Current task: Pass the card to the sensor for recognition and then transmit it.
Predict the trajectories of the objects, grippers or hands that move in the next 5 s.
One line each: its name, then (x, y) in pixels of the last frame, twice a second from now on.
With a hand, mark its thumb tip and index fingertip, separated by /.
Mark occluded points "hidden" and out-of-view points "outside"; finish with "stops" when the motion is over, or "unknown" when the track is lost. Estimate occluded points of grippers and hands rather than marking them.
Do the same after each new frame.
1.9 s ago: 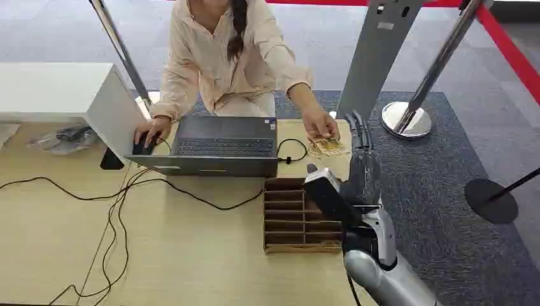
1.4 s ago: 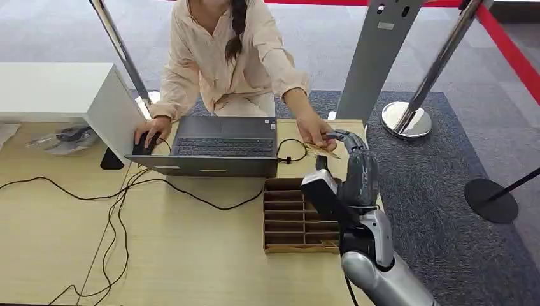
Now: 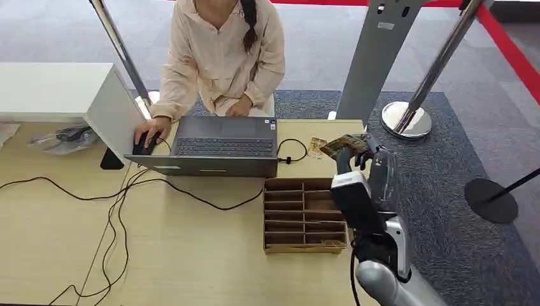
gold patterned card: (343, 147) (369, 167) (373, 183) (380, 195) (381, 205) (375, 214) (375, 215) (383, 209) (393, 199) (390, 188) (393, 196)
robot hand: (346, 148)/(348, 142) (369, 167)/(373, 161) (372, 186)/(377, 177) (376, 196)/(383, 189) (376, 204)/(384, 199) (370, 211)/(379, 208) (371, 212)/(378, 209) (380, 208)/(386, 203) (391, 198)/(396, 192) (388, 188)/(394, 182) (391, 197)/(397, 190)
human hand on the right: (230, 111)/(226, 116) (232, 109)/(229, 115) (231, 106)/(229, 113) (231, 106)/(228, 113) (232, 106)/(229, 113) (232, 106)/(229, 113) (232, 106)/(229, 113) (232, 106)/(229, 113) (232, 106)/(229, 113) (232, 106)/(229, 113) (289, 117)/(289, 125)

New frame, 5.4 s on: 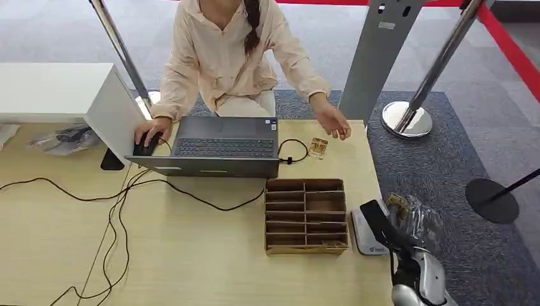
gold patterned card: (397, 205) (396, 211) (394, 209) (393, 192) (392, 168) (382, 150) (361, 141) (334, 129) (317, 126) (315, 136) (315, 138)
robot hand: (394, 207)/(401, 200) (393, 213)/(400, 206) (392, 211)/(399, 204) (391, 193)/(397, 187) (390, 169)/(395, 162) (381, 151)/(386, 144) (360, 143)/(365, 136) (337, 150)/(363, 119) (321, 162)/(359, 111) (321, 178)/(353, 125) (327, 197)/(355, 142)
human hand on the right: (347, 128)/(348, 136) (363, 150)/(365, 164) (371, 156)/(371, 169) (373, 153)/(372, 165) (374, 151)/(372, 162) (367, 147)/(364, 158) (346, 141)/(345, 153) (327, 126)/(333, 135) (314, 120)/(325, 126) (289, 122)/(297, 128) (235, 109)/(231, 116)

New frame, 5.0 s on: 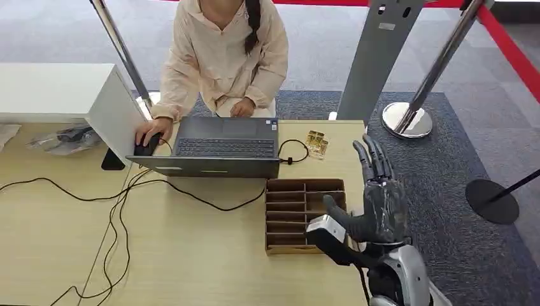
robot hand: (327, 197)/(355, 142) (332, 213)/(356, 157) (317, 228)/(328, 176) (306, 248)/(309, 193) (298, 260)/(297, 203) (300, 256)/(299, 199) (304, 251)/(307, 195) (309, 245)/(316, 190) (309, 246)/(317, 192) (316, 239)/(325, 193) (325, 233)/(333, 192)

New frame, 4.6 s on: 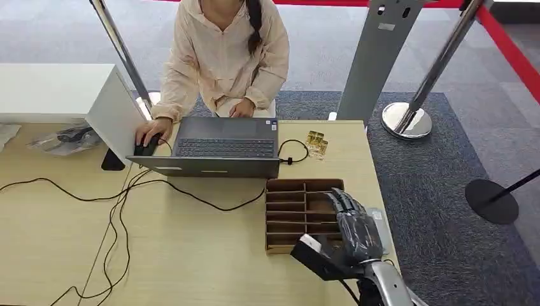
tan card: (324, 222) (324, 222) (328, 221) (332, 219) (336, 217) (341, 198) (347, 180) (350, 149) (351, 119) (344, 109) (335, 109)
robot hand: (318, 237)/(327, 194) (327, 232)/(334, 192) (331, 229)/(337, 198) (336, 226)/(340, 204) (340, 222)/(343, 210) (345, 202)/(346, 192) (350, 182)/(349, 174) (357, 150)/(355, 142) (362, 120)/(360, 112) (355, 111)/(353, 103) (349, 115)/(350, 105)
human hand on the right: (233, 109)/(230, 116) (233, 109)/(230, 116) (233, 109)/(230, 116) (233, 109)/(230, 116) (233, 109)/(230, 116) (233, 109)/(230, 116) (234, 109)/(230, 116) (240, 95)/(238, 101) (264, 86)/(262, 92) (330, 105)/(327, 114) (333, 106)/(331, 116)

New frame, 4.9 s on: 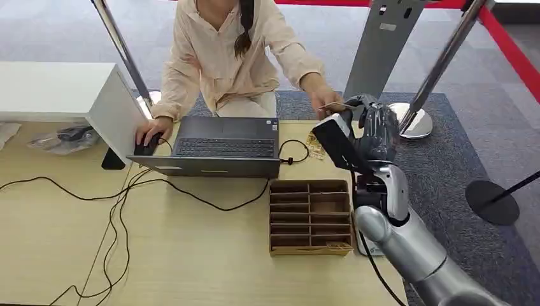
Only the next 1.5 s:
tan card: (337, 107) (329, 119) (322, 131) (316, 141)
robot hand: (347, 111)/(345, 103) (357, 131)/(371, 114) (367, 151)/(398, 125) (375, 167)/(419, 134)
human hand on the right: (334, 104)/(332, 114) (328, 114)/(329, 122) (321, 123)/(327, 130) (316, 131)/(326, 137)

